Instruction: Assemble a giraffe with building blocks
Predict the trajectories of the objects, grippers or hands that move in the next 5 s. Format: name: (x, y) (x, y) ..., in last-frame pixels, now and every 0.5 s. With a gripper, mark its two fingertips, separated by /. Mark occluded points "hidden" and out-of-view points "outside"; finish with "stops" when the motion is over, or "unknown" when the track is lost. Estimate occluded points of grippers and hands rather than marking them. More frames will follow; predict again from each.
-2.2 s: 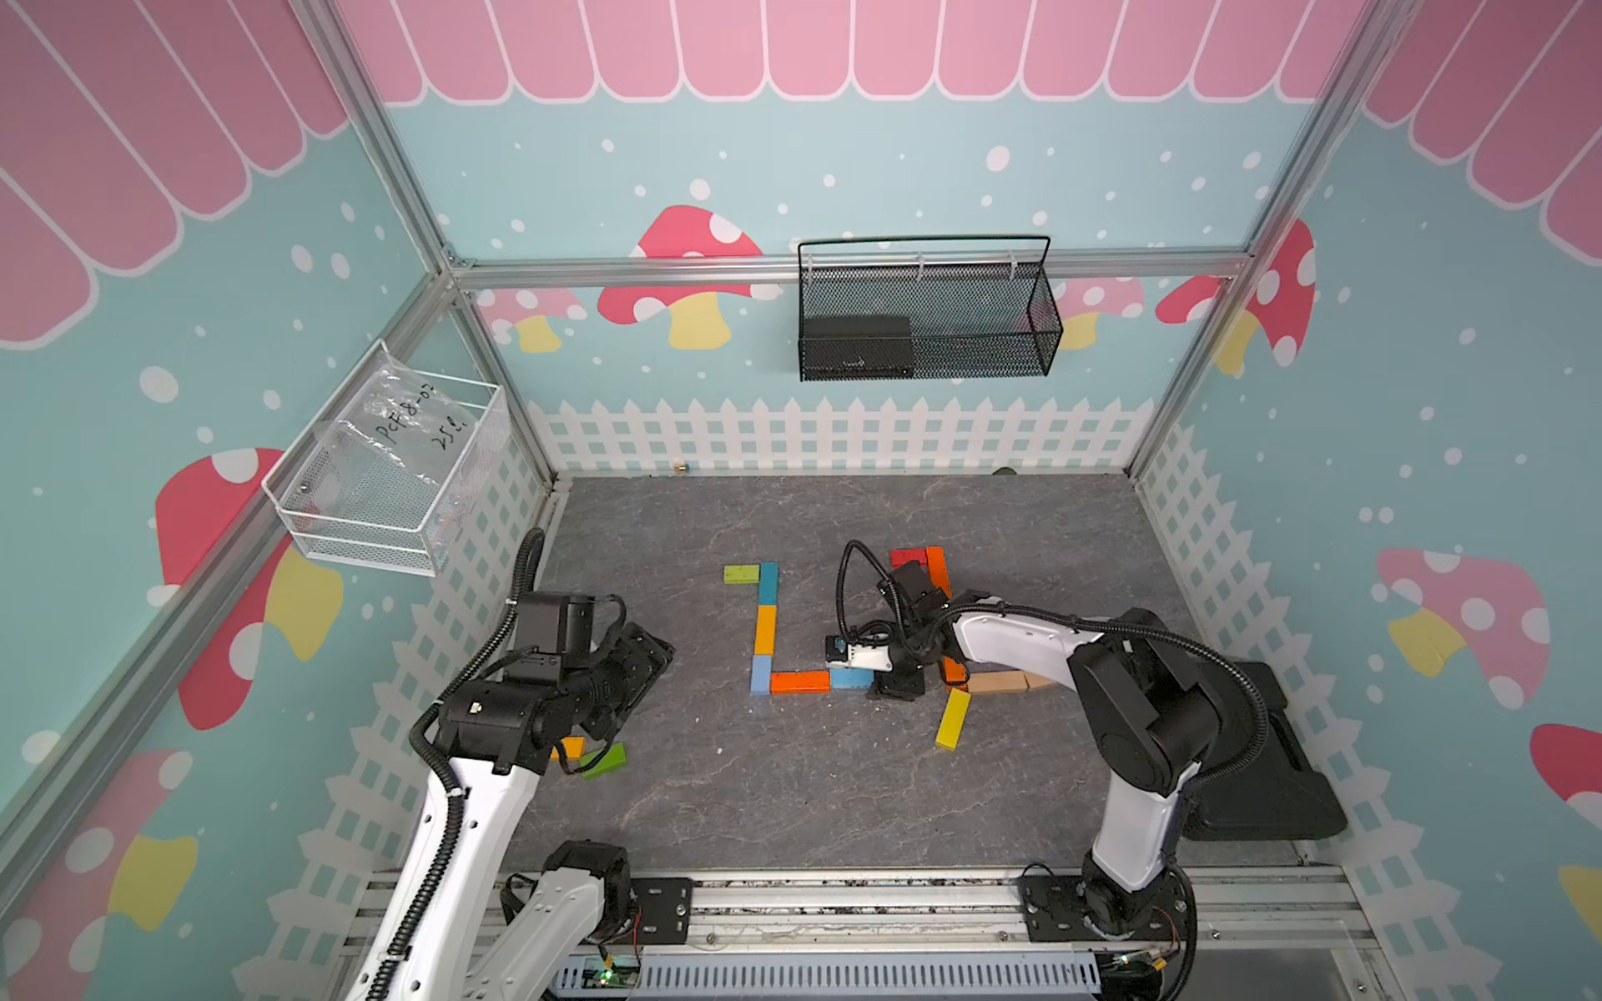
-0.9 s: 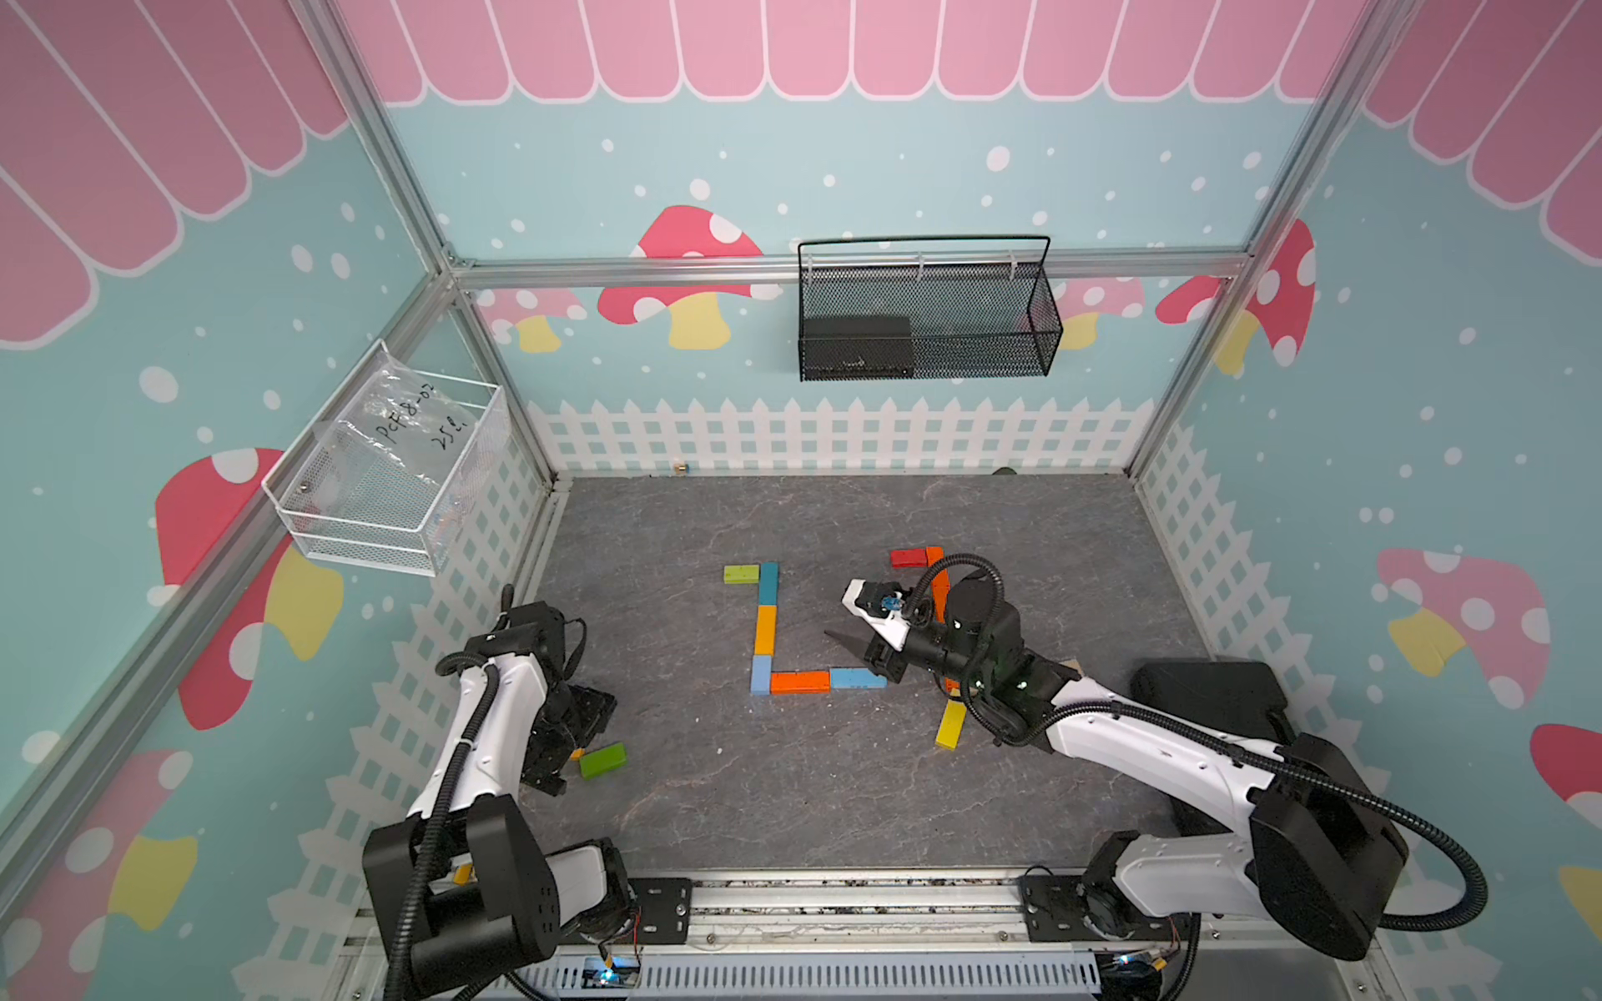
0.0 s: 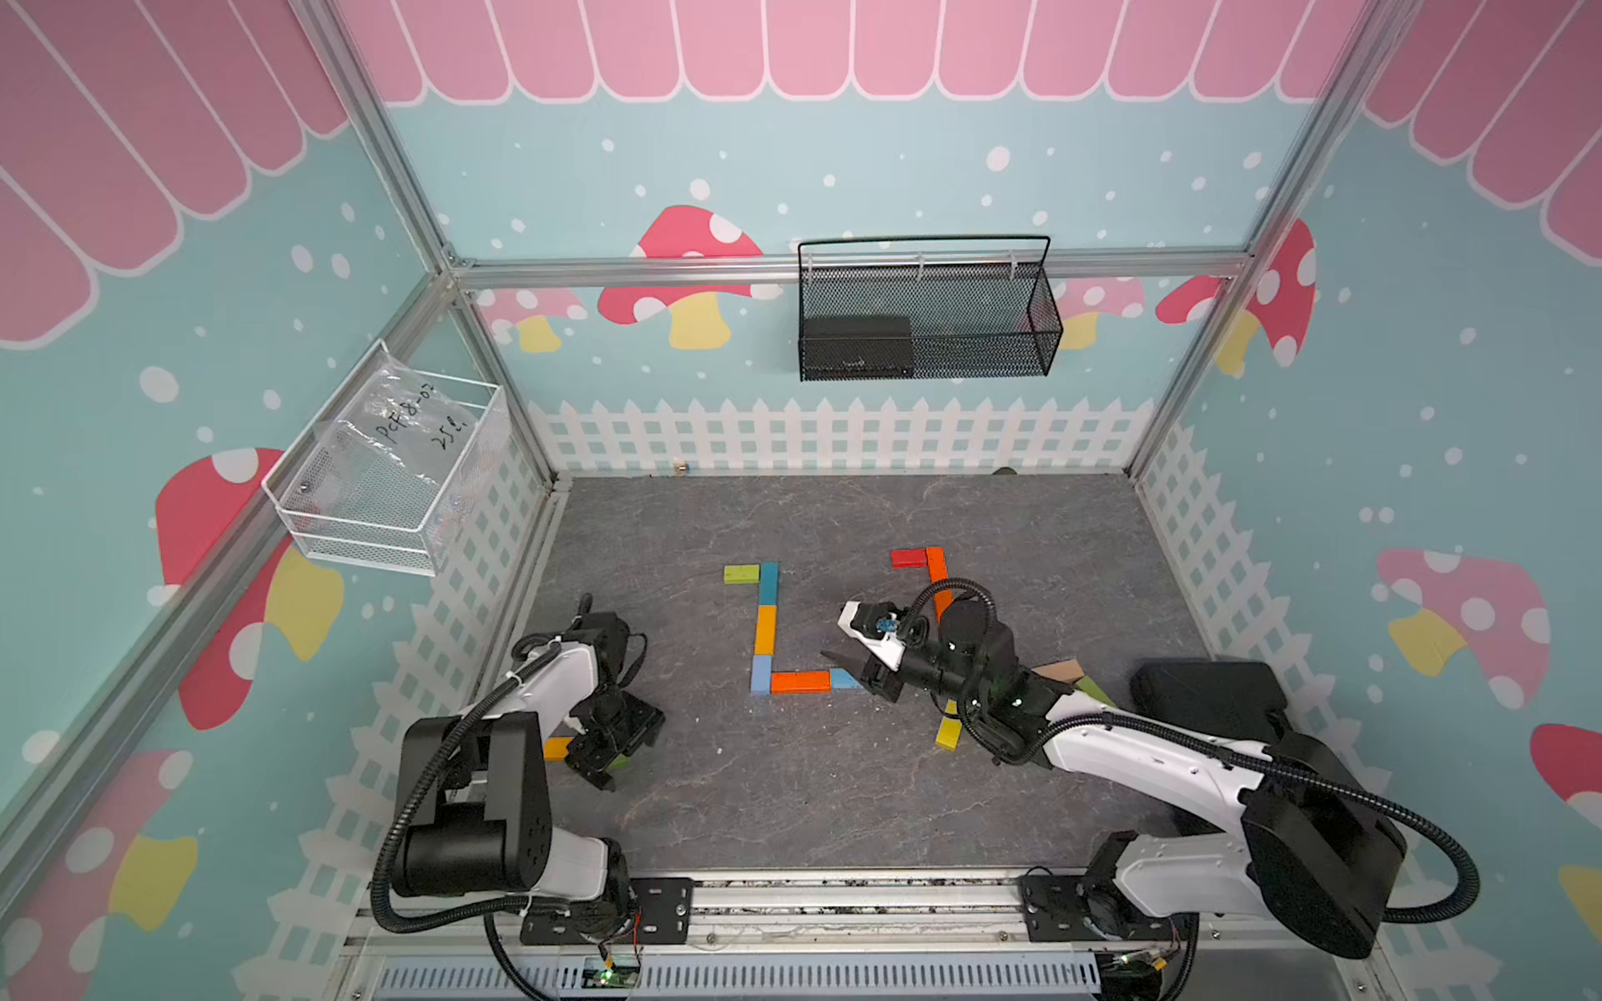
green block: (603, 761) (603, 761) (603, 761) (603, 761) (602, 760) (598, 756) (598, 758) (598, 758) (598, 756) (652, 750) (740, 763)
robot's left gripper: (614, 788)/(651, 747) (648, 775)/(688, 733) (600, 653)/(633, 597) (621, 661)/(652, 608) (624, 664)/(655, 612) (618, 661)/(650, 610) (607, 659)/(641, 608) (601, 656)/(636, 604) (596, 659)/(634, 606) (586, 659)/(626, 606) (594, 675)/(634, 624)
robot's right gripper: (823, 651)/(841, 612) (821, 654)/(839, 615) (708, 728)/(704, 685) (642, 752)/(632, 709) (617, 766)/(606, 719) (612, 759)/(605, 729) (620, 766)/(611, 732) (619, 778)/(606, 729) (607, 769)/(600, 739) (651, 760)/(648, 741) (734, 778)/(737, 758)

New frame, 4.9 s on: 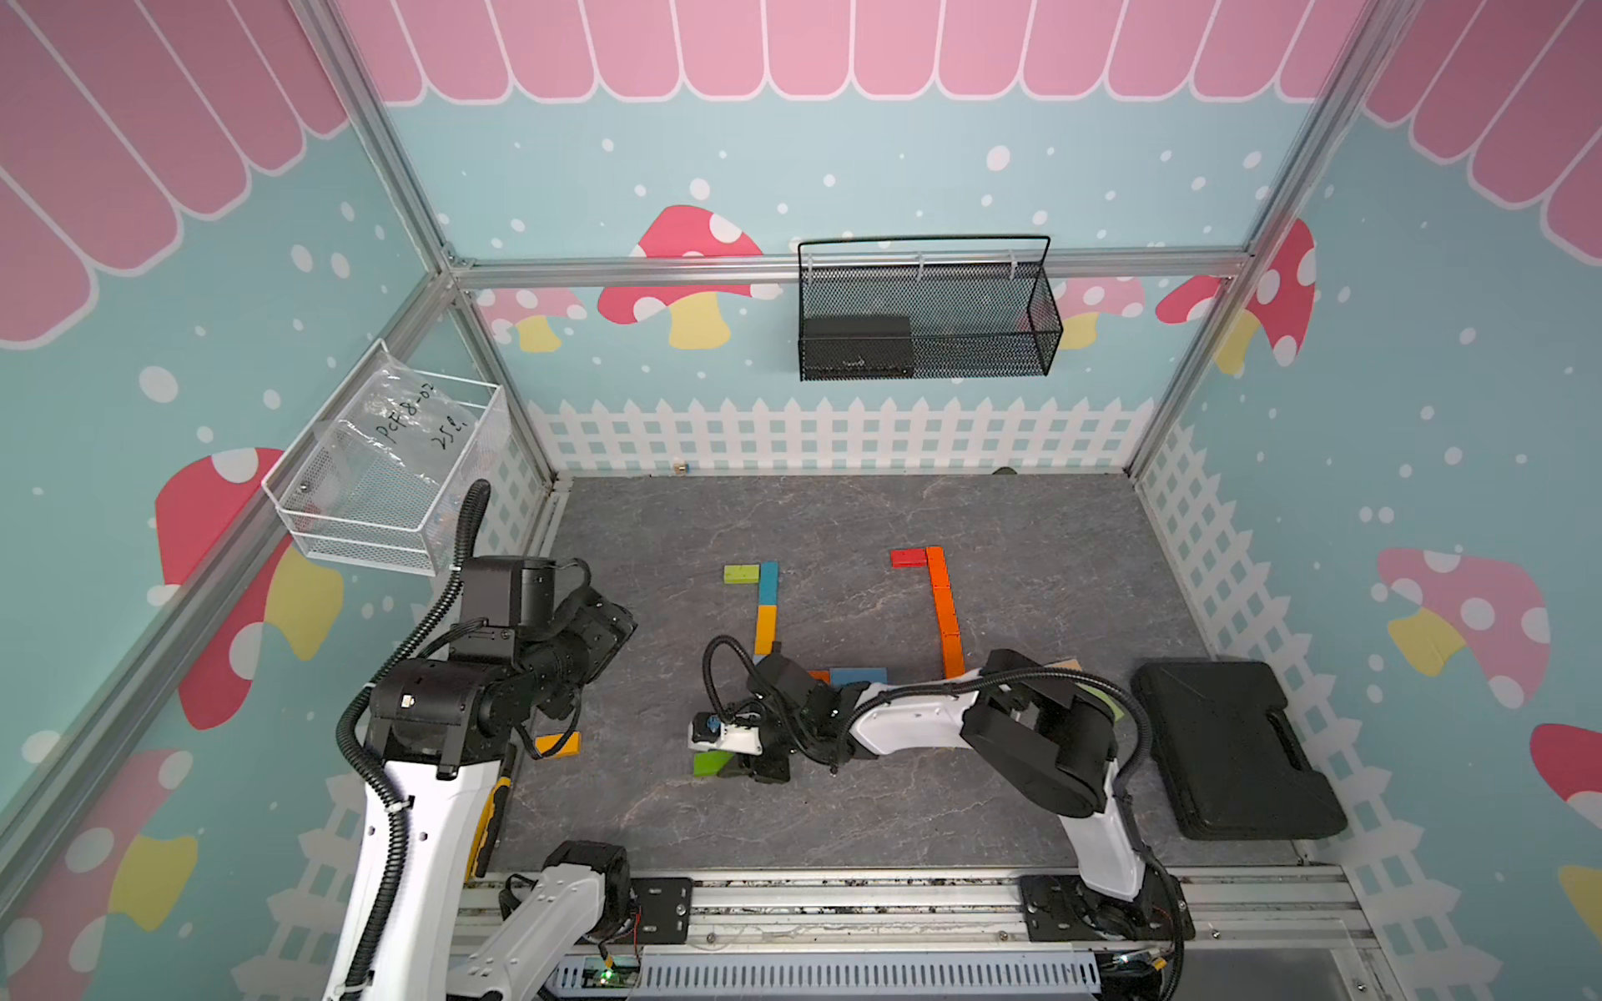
green block: (716, 758) (805, 777) (881, 753) (886, 727) (886, 709) stops
robot's left gripper: (586, 667)/(627, 615) (614, 699)/(656, 653) (622, 693)/(662, 649) (627, 685)/(667, 641) (627, 685)/(668, 642) (627, 685)/(668, 642) (624, 685)/(665, 642) (622, 686)/(663, 643) (620, 686)/(661, 643) (575, 709)/(619, 659) (564, 778)/(589, 716)
robot's right gripper: (719, 771)/(720, 751) (796, 786)/(810, 770) (879, 767)/(897, 760) (888, 737)/(906, 732) (877, 724)/(895, 720) (872, 722)/(900, 716) (885, 720)/(904, 716) (882, 717)/(902, 713) (868, 724)/(913, 712) (855, 635)/(906, 621) (843, 636)/(888, 613)

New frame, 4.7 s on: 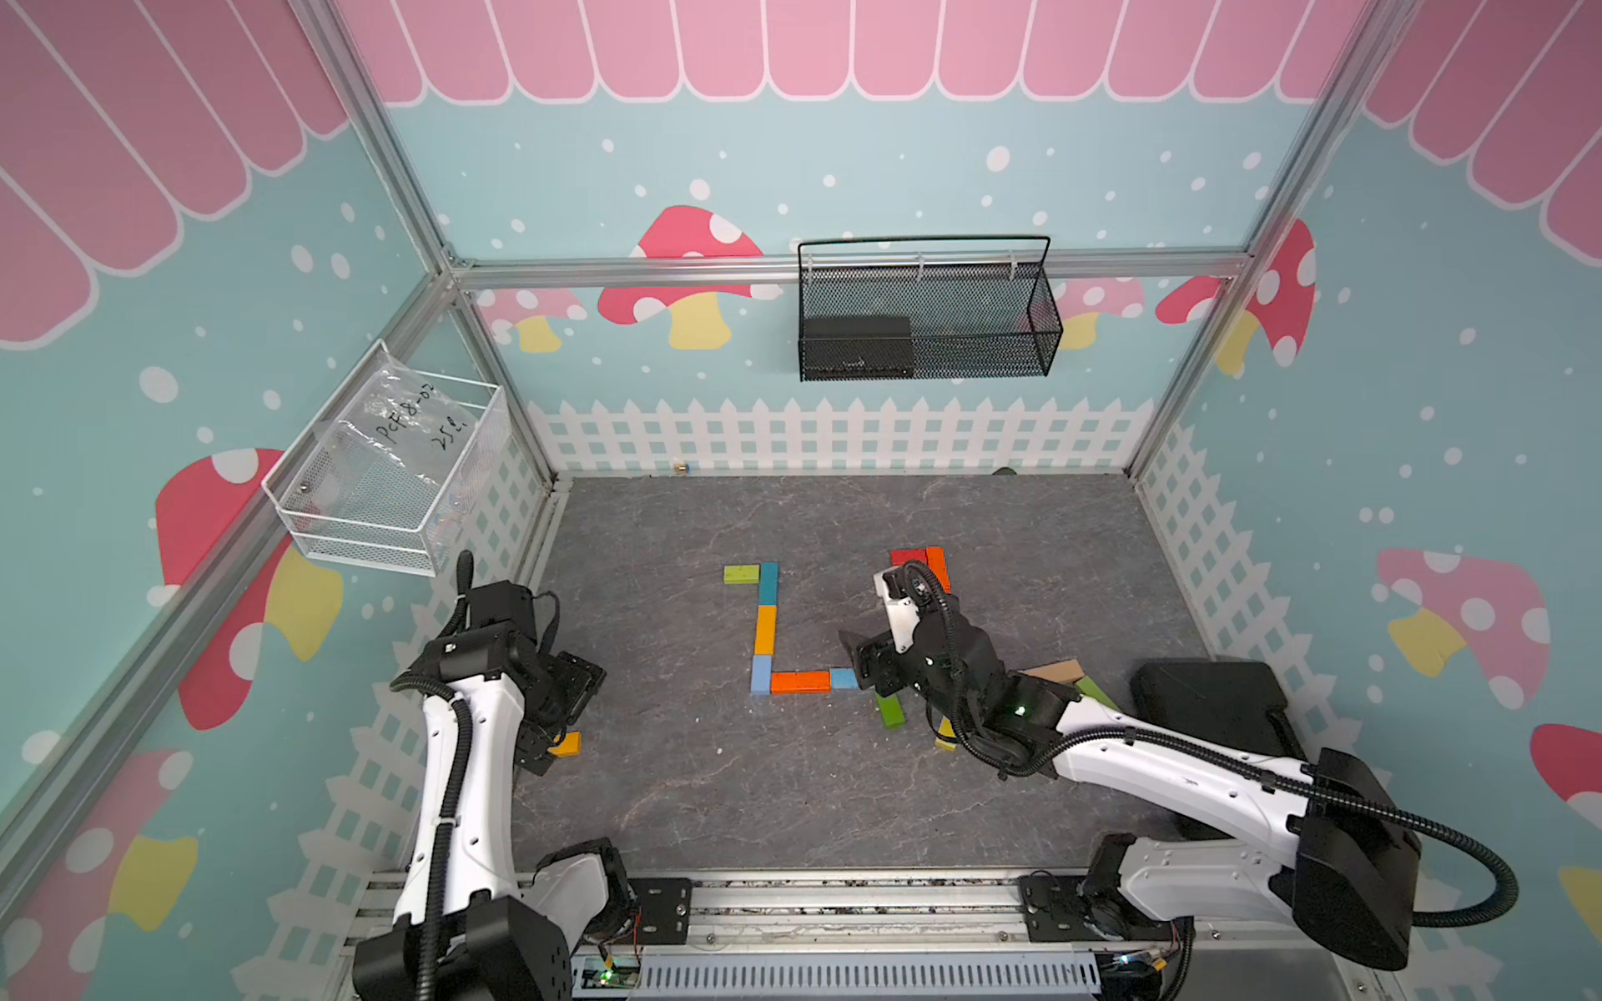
robot's left gripper: (555, 752)/(593, 693) (557, 787)/(570, 724) (549, 800)/(559, 742) (550, 780)/(559, 725) (550, 764)/(556, 727) (577, 708)/(587, 686) (667, 647)/(684, 640) (537, 766)/(571, 698) (570, 782)/(582, 719) (573, 785)/(579, 731) (570, 761)/(573, 730)

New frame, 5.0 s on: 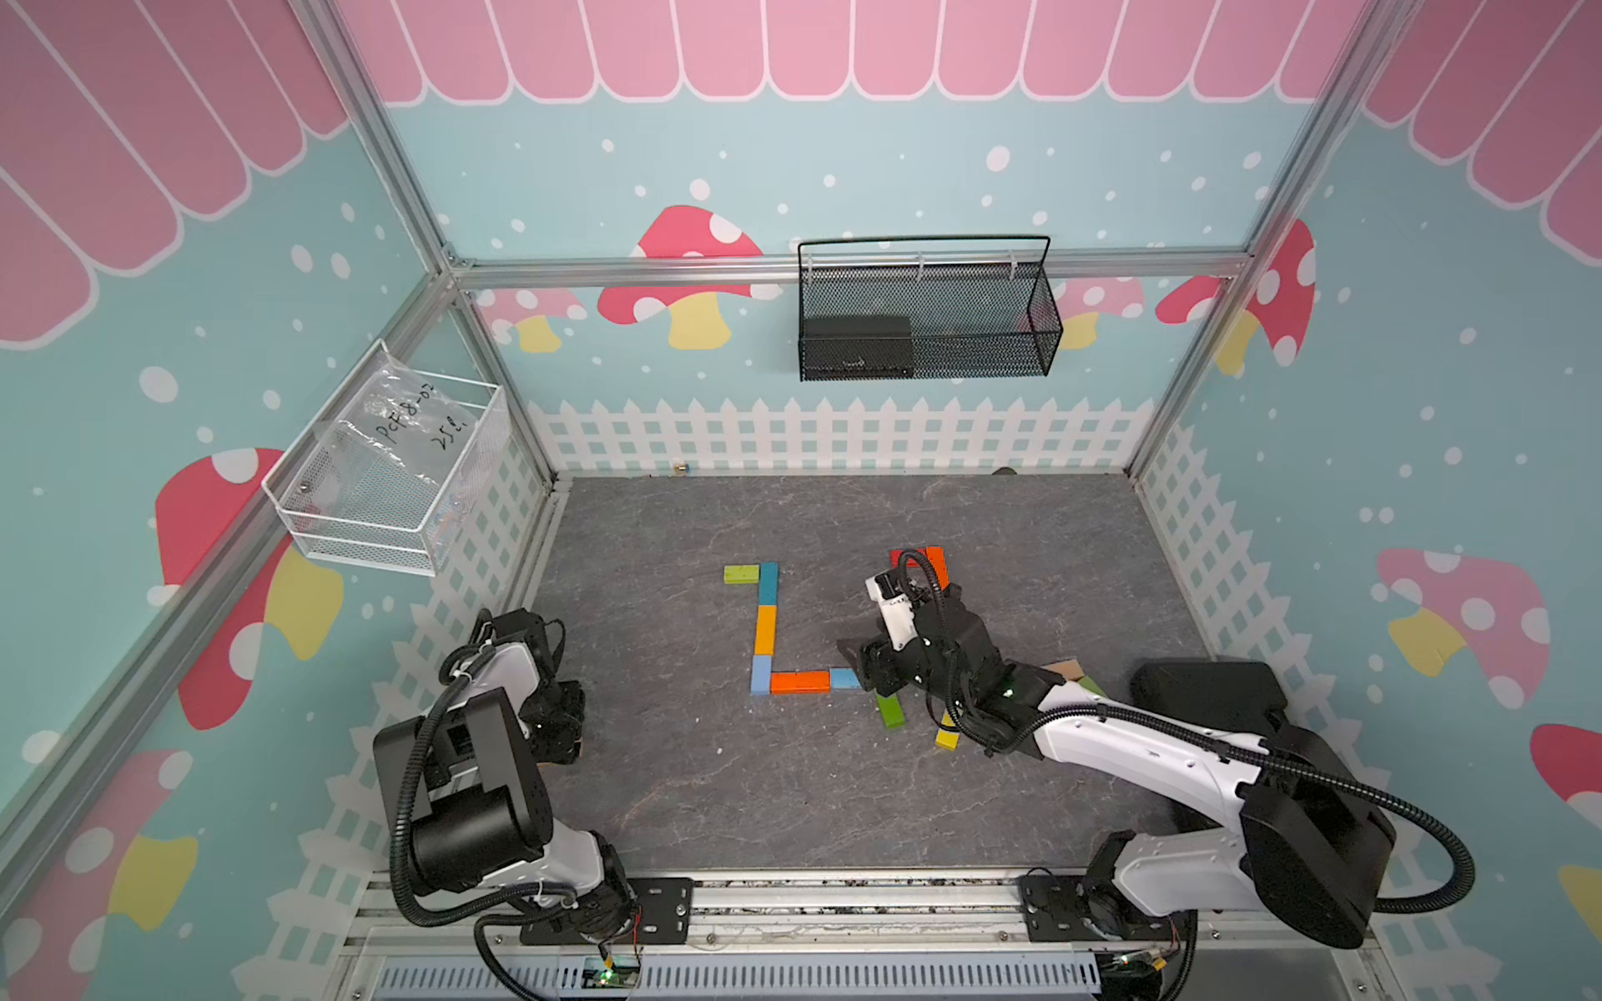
robot's left gripper: (570, 761)/(573, 730) (564, 752)/(568, 734) (646, 656)/(661, 644) (725, 685)/(743, 683) (740, 747)/(757, 750) (741, 749)/(757, 755) (745, 735)/(761, 740) (745, 727)/(761, 733) stops
robot's right gripper: (839, 642)/(876, 624) (837, 639)/(873, 621) (855, 628)/(894, 609) (872, 636)/(912, 618) stops

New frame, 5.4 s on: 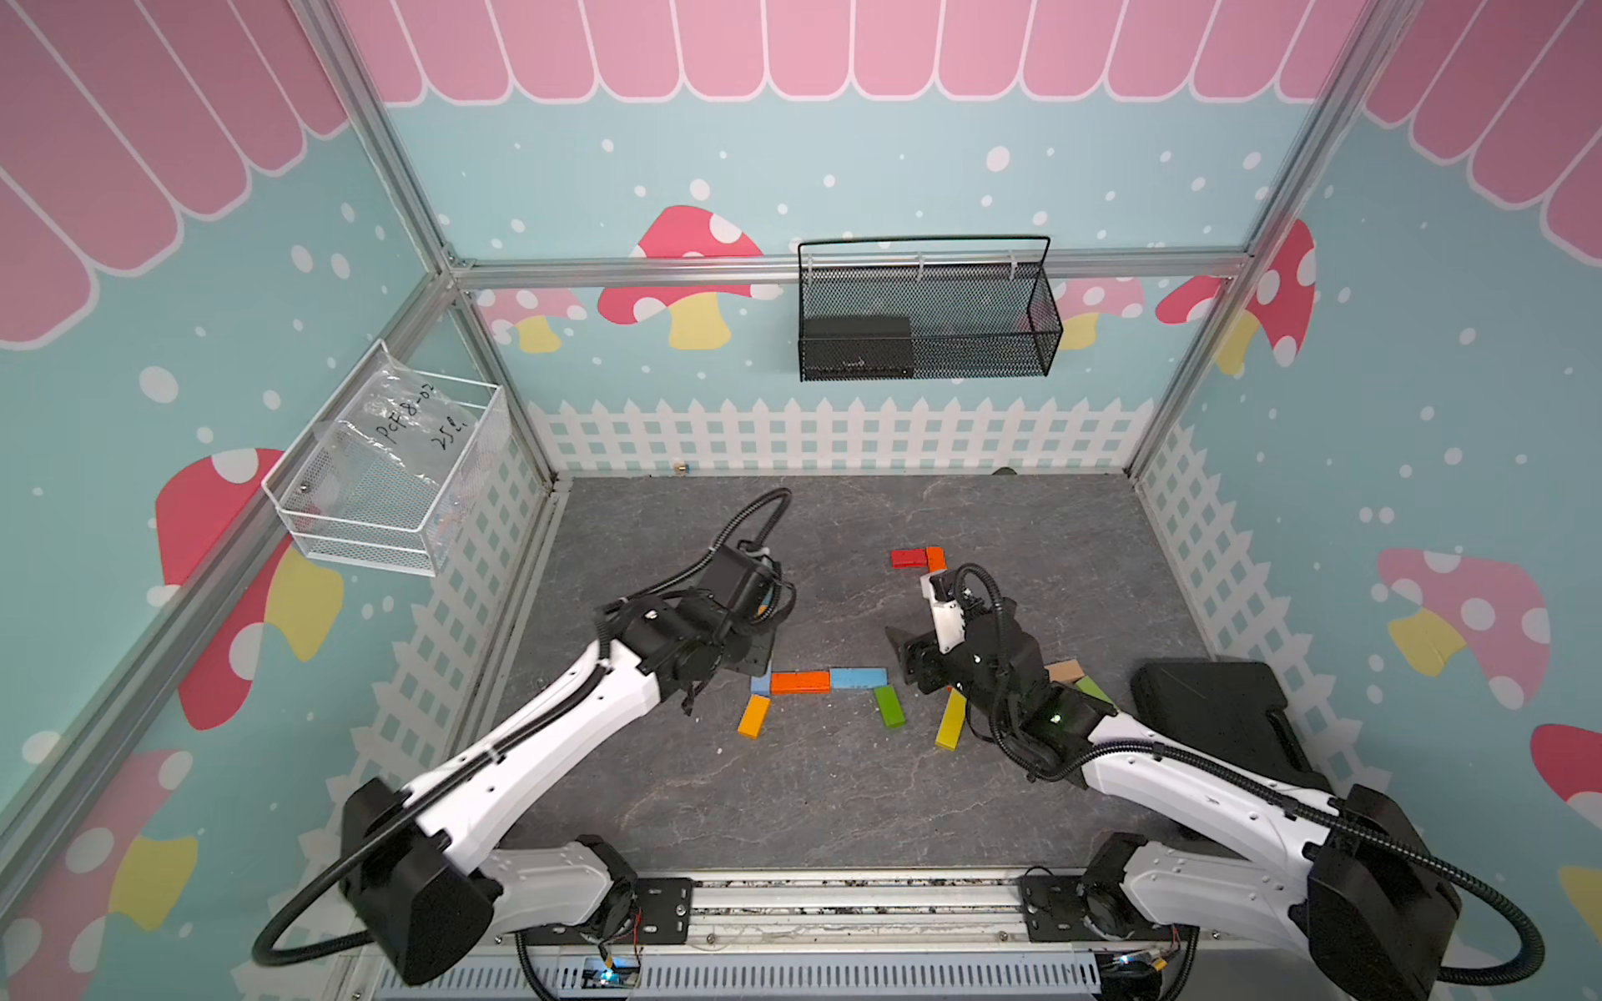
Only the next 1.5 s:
robot's left gripper: (732, 630)/(766, 639) (599, 640)/(639, 626) (555, 641)/(596, 617) (587, 611)/(646, 590)
robot's right gripper: (889, 628)/(932, 611) (1030, 584)/(1088, 588) (1063, 608)/(1121, 618) (1055, 598)/(1115, 604)

